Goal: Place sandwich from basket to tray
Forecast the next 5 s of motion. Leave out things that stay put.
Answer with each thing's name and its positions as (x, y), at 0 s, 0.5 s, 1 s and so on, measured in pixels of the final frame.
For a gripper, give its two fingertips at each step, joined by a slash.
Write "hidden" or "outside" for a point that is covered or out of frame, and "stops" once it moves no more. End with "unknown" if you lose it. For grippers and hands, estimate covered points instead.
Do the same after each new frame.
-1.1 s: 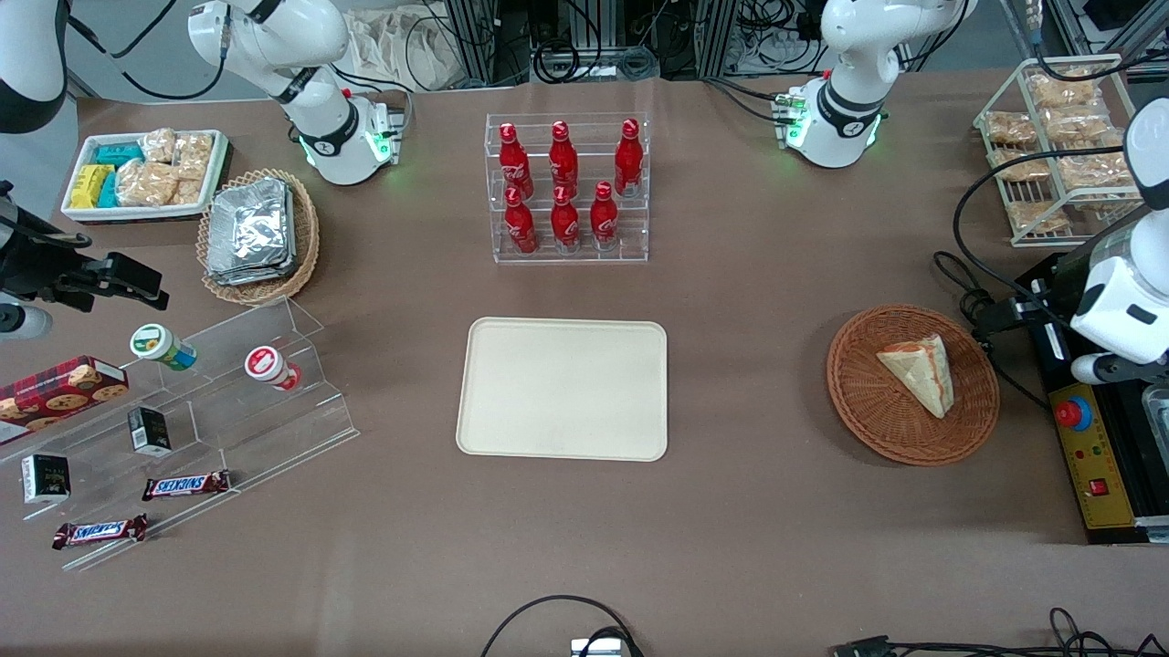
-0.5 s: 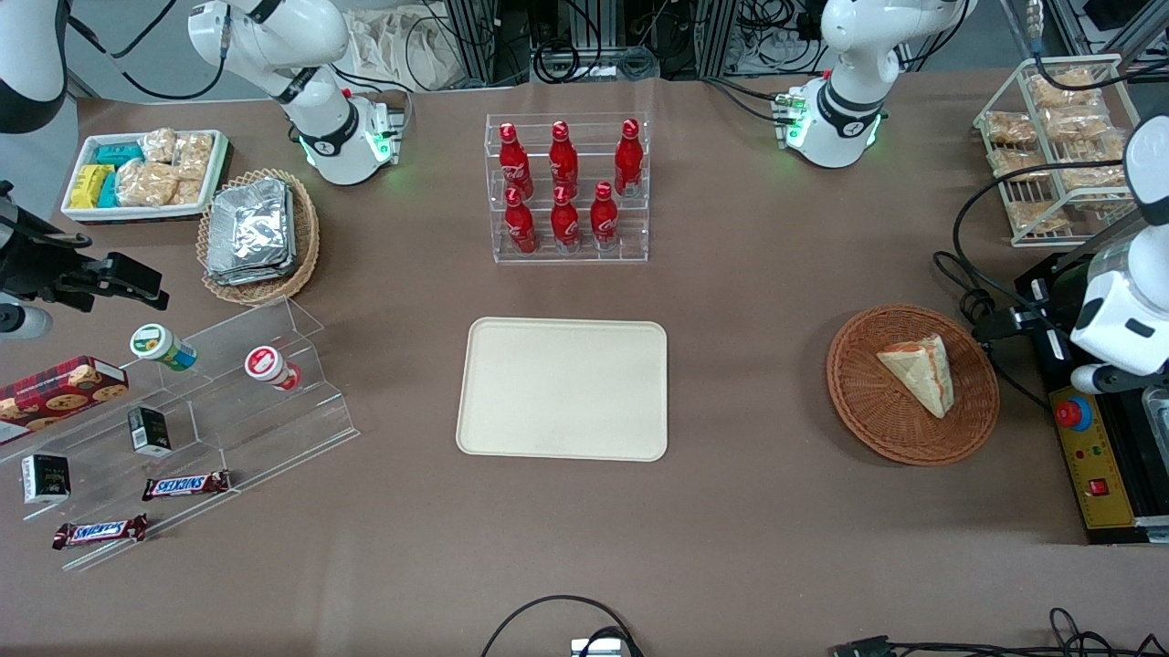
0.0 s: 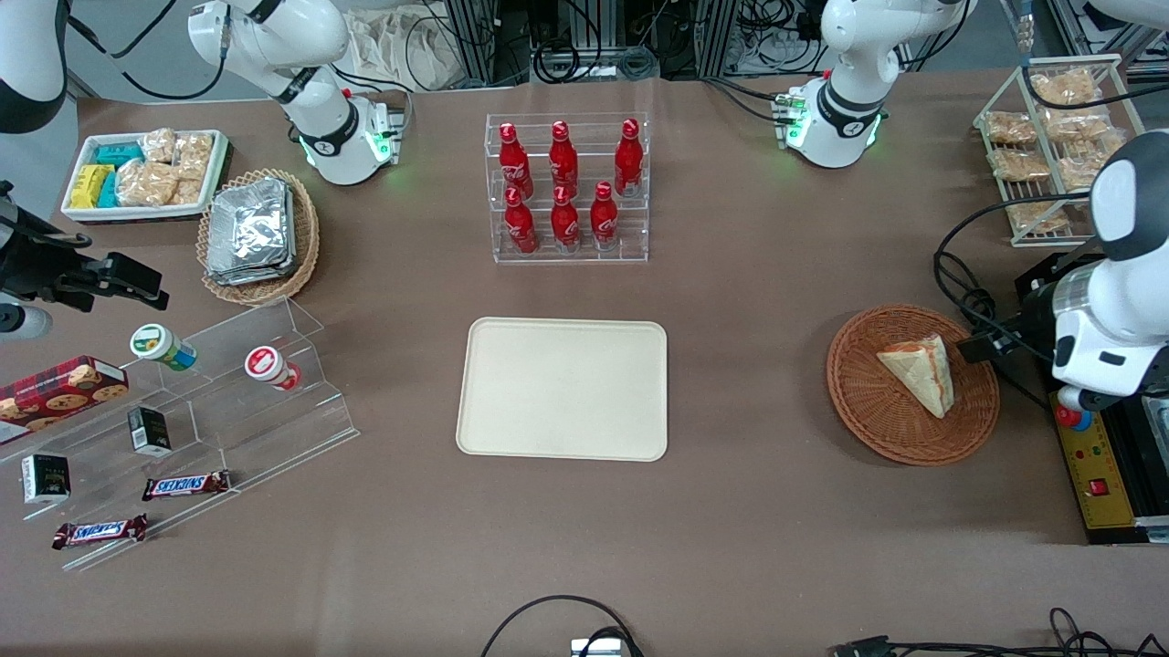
wrapped triangular sandwich: (921, 370) (921, 370) (921, 370) (921, 370) (923, 373) (946, 381) (989, 377) (929, 379) (816, 385) hidden hidden
gripper: (963, 348)/(1019, 318) (930, 364)/(972, 331) (910, 374)/(947, 342) (905, 379)/(940, 349) (908, 374)/(930, 355) (934, 374)/(947, 364) (994, 365)/(1005, 359) (948, 355)/(963, 353) (794, 359)/(807, 359) (697, 369)/(709, 369) (654, 372)/(665, 372)

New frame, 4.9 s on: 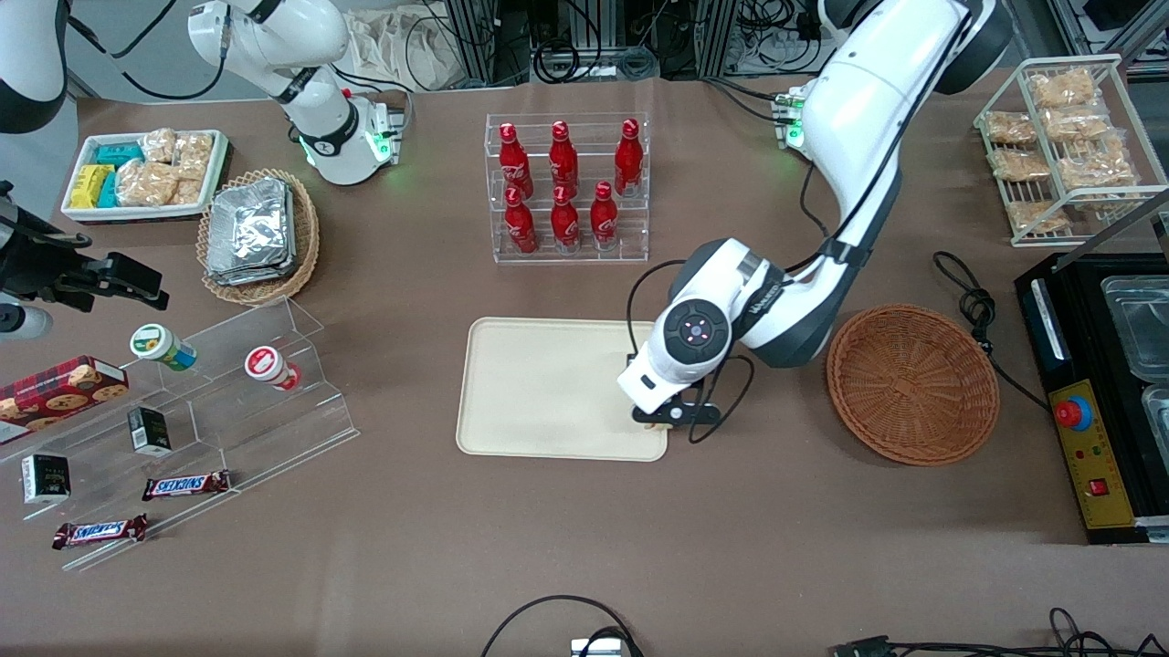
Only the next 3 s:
gripper: (659, 371)/(670, 372) (630, 371)/(638, 372) (621, 373)/(656, 371) (684, 365)/(739, 354) (751, 347)/(807, 334) (855, 333)/(916, 321) (951, 320)/(1019, 309)

